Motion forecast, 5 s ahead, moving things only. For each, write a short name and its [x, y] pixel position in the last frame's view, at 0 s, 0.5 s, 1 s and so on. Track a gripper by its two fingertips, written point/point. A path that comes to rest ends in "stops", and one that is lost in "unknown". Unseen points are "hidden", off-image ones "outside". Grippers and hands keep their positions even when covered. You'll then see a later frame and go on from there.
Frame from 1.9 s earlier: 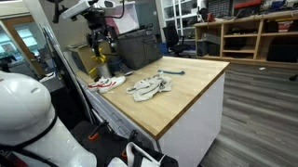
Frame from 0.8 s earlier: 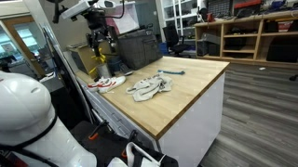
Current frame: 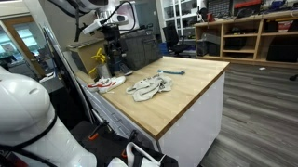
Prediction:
gripper: [124, 62]/[114, 63] [124, 62]/[114, 63] [127, 70]/[118, 70] [129, 81]/[122, 79] [128, 81]/[121, 78] [130, 84]/[124, 81] [132, 87]/[126, 83] [133, 89]/[128, 84] [136, 91]/[131, 86] [140, 91]/[135, 85] [142, 90]/[137, 84]

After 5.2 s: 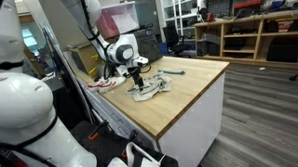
light grey cloth: [150, 87] [150, 87] [150, 87] [150, 87] [149, 88] [144, 90] [141, 93] stops
gripper: [142, 90]/[137, 84] [144, 89]/[141, 83] [145, 89]/[143, 87] [143, 88]/[143, 87] [138, 86]/[137, 85] [129, 85]/[129, 85] [123, 91]/[123, 91] [131, 92]/[127, 90] [144, 88]/[141, 82] [153, 87]/[152, 81] [158, 88]/[157, 81]

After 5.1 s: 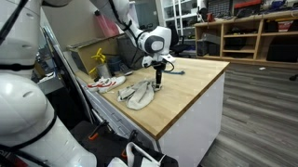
gripper: [158, 88]/[157, 81] [160, 89]/[159, 84] [161, 86]/[161, 86] [163, 85]/[163, 85] [166, 80]/[166, 80] [166, 76]/[166, 76] [169, 78]/[168, 78] [169, 81]/[166, 80] [147, 80]/[139, 77] [131, 80]/[124, 77] [135, 80]/[129, 76]

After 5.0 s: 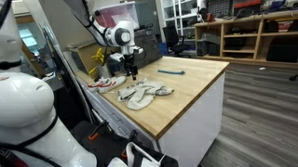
gripper: [135, 80]/[129, 76] [135, 82]/[130, 79] [138, 82]/[132, 78] [144, 85]/[138, 81] [144, 86]/[141, 84] [141, 84]/[141, 83] [141, 81]/[140, 80] [144, 77]/[144, 77] [148, 76]/[148, 76] [143, 76]/[142, 75] [145, 79]/[142, 75]

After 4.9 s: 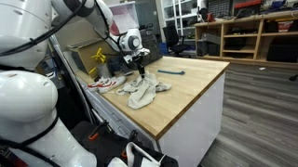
gripper: [143, 77]/[141, 75] [149, 82]/[145, 78] [149, 80]/[144, 74] [148, 82]/[142, 75] [148, 83]/[141, 76] [148, 88]/[141, 82] [150, 96]/[143, 90] [150, 104]/[144, 96] [151, 104]/[145, 97] [153, 105]/[147, 98] [152, 106]/[147, 100]

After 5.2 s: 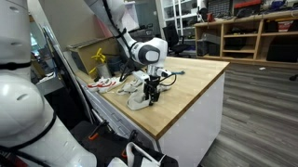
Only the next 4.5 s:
gripper: [151, 106]/[147, 101] [152, 106]/[151, 105] [163, 109]/[162, 109] [167, 110]/[164, 109] [172, 102]/[165, 97] [169, 94]/[162, 89] [167, 94]/[160, 89] [165, 95]/[162, 92] [165, 93]/[165, 93] [162, 94]/[162, 94]

